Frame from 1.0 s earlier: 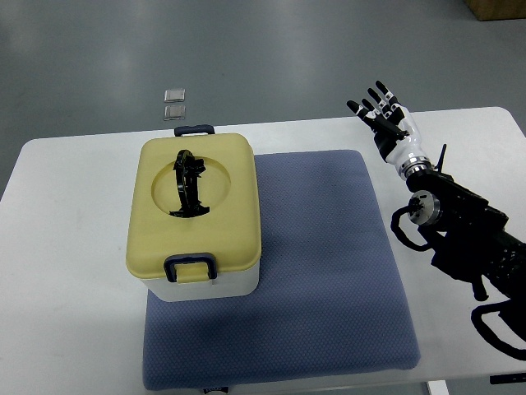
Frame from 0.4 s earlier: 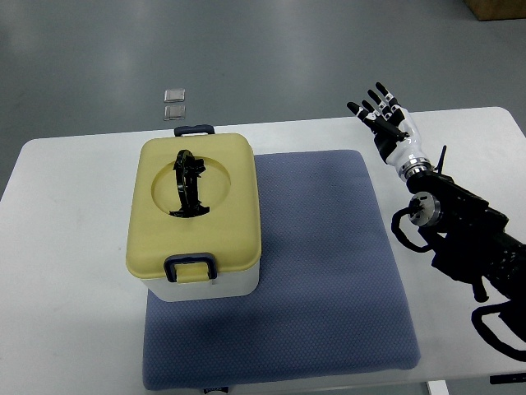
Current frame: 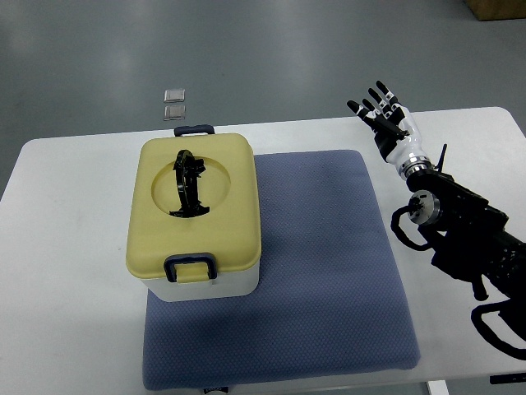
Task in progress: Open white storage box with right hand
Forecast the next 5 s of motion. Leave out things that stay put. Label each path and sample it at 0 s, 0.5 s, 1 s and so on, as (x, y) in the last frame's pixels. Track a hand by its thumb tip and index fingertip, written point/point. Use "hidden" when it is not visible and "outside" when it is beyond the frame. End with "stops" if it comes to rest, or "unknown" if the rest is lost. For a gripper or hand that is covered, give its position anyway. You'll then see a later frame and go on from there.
yellow lid with black handle: (195, 203) (195, 203) (195, 203) (195, 203) (195, 203) (195, 203) (195, 203) (195, 203) (197, 203) (192, 192) (207, 146)
white and black robot hand: (349, 104)/(378, 83) (358, 90)/(389, 69) (325, 19)/(349, 0) (272, 73)/(192, 8) (257, 127)/(170, 103) (243, 165)/(158, 167) (233, 181)/(162, 186) (215, 187)/(175, 190) (206, 184)/(183, 190) (204, 170)/(181, 178) (227, 119)/(201, 123)

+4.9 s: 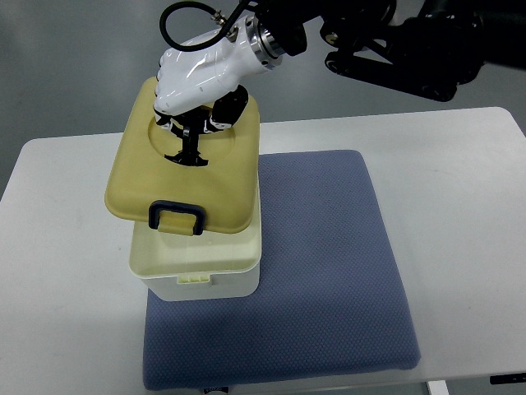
yellow lid with black handle: (186, 154) (291, 114) (304, 143) (317, 172) (328, 201) (325, 218) (319, 226) (316, 231) stops
white and black robot hand: (206, 128)/(180, 134) (310, 84)/(284, 81) (324, 113)/(299, 112) (338, 142)/(314, 143) (346, 171)/(322, 173) (330, 194)/(307, 197) (324, 211)/(287, 210) (323, 214)/(262, 198) (285, 110)/(256, 31) (293, 94)/(284, 12) (355, 83)/(380, 46)

